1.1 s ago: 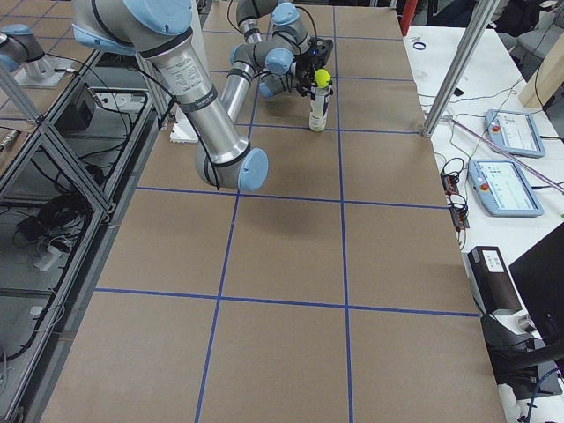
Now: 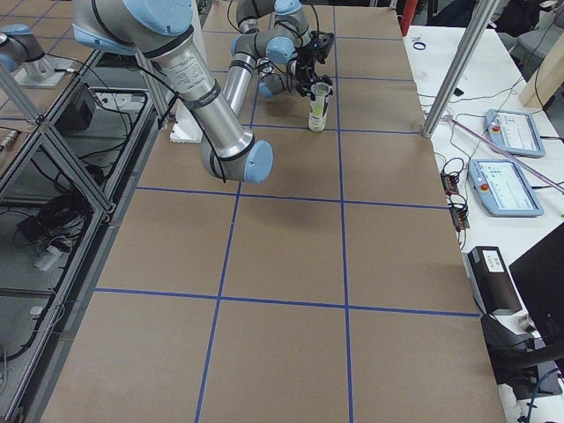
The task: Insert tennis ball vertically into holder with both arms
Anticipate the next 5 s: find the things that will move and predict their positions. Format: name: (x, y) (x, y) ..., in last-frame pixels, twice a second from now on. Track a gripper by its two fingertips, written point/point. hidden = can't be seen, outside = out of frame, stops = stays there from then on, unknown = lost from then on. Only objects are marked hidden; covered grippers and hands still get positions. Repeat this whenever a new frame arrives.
robot's left gripper: (331, 94)/(315, 100) (331, 94)/(315, 100) (332, 90)/(315, 96) (336, 84)/(319, 90) (347, 75)/(331, 82) (369, 58)/(352, 66) (388, 23)/(372, 31) outside outside outside outside
robot's right gripper: (323, 66)/(315, 84) (327, 68)/(320, 86) (349, 83)/(344, 102) (377, 114)/(377, 134) (395, 157)/(402, 180) (393, 222)/(405, 251) (370, 259)/(378, 292) (366, 263)/(374, 296) (364, 264)/(371, 297) (363, 265)/(370, 298) (360, 267)/(367, 300)

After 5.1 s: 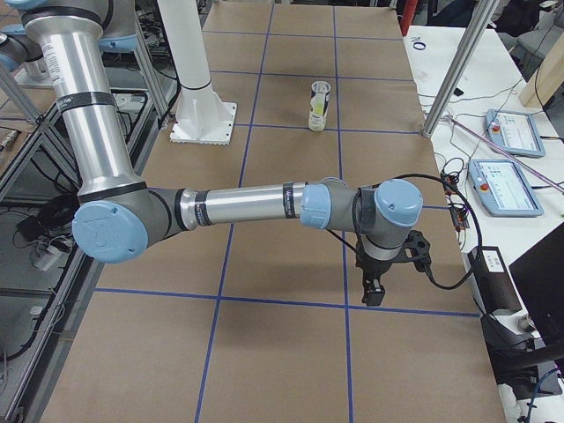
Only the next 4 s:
robot's left gripper: outside outside/(334, 1) outside outside stops
robot's right gripper: (360, 268)/(366, 301) (359, 268)/(365, 302) (359, 268)/(365, 301) (362, 263)/(368, 296) (356, 267)/(360, 300) (351, 271)/(355, 304) (348, 276)/(352, 310) stops

